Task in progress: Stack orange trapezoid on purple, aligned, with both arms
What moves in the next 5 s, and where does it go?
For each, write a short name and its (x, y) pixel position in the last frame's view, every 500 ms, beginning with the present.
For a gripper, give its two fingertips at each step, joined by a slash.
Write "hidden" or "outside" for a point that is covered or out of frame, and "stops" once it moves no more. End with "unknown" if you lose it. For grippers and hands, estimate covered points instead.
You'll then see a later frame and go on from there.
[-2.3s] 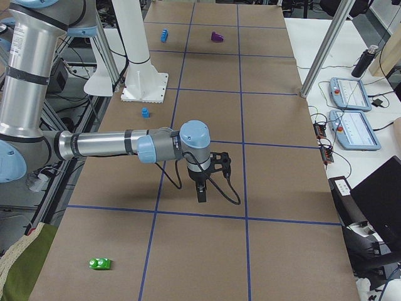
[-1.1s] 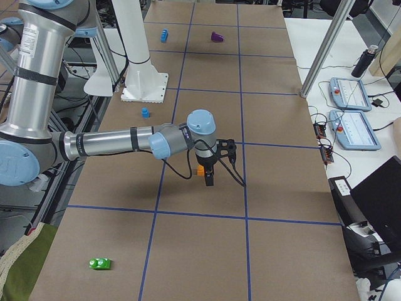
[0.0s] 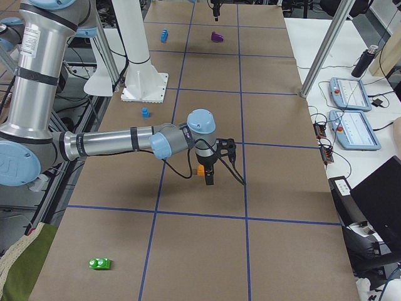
purple trapezoid block: (217, 37) (217, 37) (217, 37) (217, 37) (217, 38) (215, 47) (213, 56) (212, 68) (212, 82) (212, 87) (211, 87)
robot's left gripper: (218, 17)/(216, 22) (218, 29)/(215, 34) (219, 34)/(216, 40) (218, 36)/(216, 40) (217, 37)/(216, 39) (218, 36)/(217, 38) (216, 47)/(216, 50) (210, 70)/(210, 73) (212, 82)/(211, 85) (212, 85)/(211, 88) (211, 86)/(210, 89)

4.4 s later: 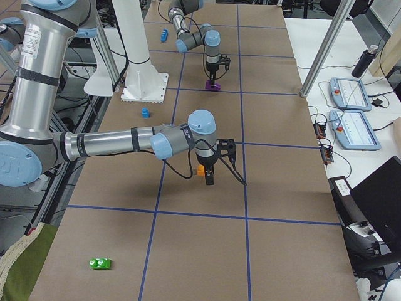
robot's left gripper: (212, 85)/(211, 88) (211, 86)/(210, 89) (210, 86)/(210, 89) (210, 87)/(209, 91) (210, 88)/(209, 91) (211, 83)/(210, 92) (216, 62)/(212, 71) (225, 30)/(219, 37) (231, 11)/(224, 17) stops
robot's right gripper: (210, 164)/(211, 183) (210, 164)/(211, 182) (210, 164)/(211, 183) (210, 164)/(211, 183) (210, 164)/(211, 183) (210, 164)/(211, 183) (210, 156)/(212, 175) (204, 148)/(209, 166) (204, 149)/(206, 166) (207, 156)/(207, 172) (206, 162)/(206, 177)

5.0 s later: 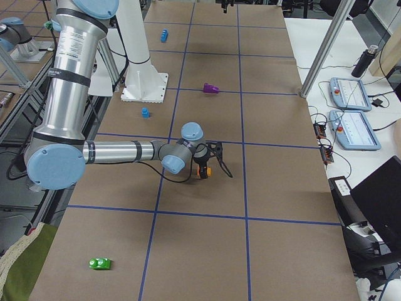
orange trapezoid block: (204, 171) (204, 171) (204, 172) (209, 148) (215, 118) (216, 92) (211, 77) (209, 79) stops
robot's left gripper: (231, 8)/(224, 14) (231, 8)/(224, 15) (231, 8)/(224, 15) (230, 8)/(224, 14) outside/(225, 5) outside stops
robot's right gripper: (206, 161)/(206, 177) (203, 169)/(203, 180) (203, 170)/(203, 175) (206, 158)/(206, 163) (218, 125)/(218, 130) (214, 88)/(214, 93) (210, 75)/(209, 79) (207, 78)/(206, 81) stops

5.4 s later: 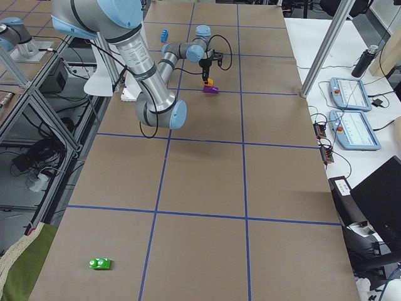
robot's right gripper: (207, 81)/(206, 84) (207, 81)/(206, 84) (207, 81)/(207, 85) (207, 82)/(207, 86) (208, 83)/(207, 86) (208, 83)/(208, 86) (208, 84)/(208, 87) (208, 84)/(208, 88) (209, 79)/(208, 88) (216, 77)/(216, 87) (230, 97)/(232, 110)

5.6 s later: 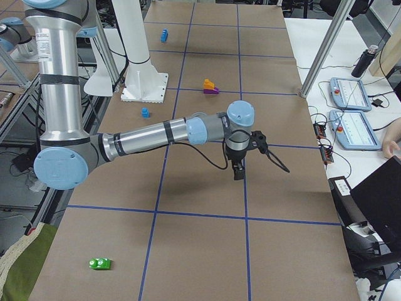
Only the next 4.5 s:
robot's right gripper: (229, 161)/(235, 180) (204, 194)/(206, 216) (202, 196)/(204, 218) (204, 193)/(207, 215) stops

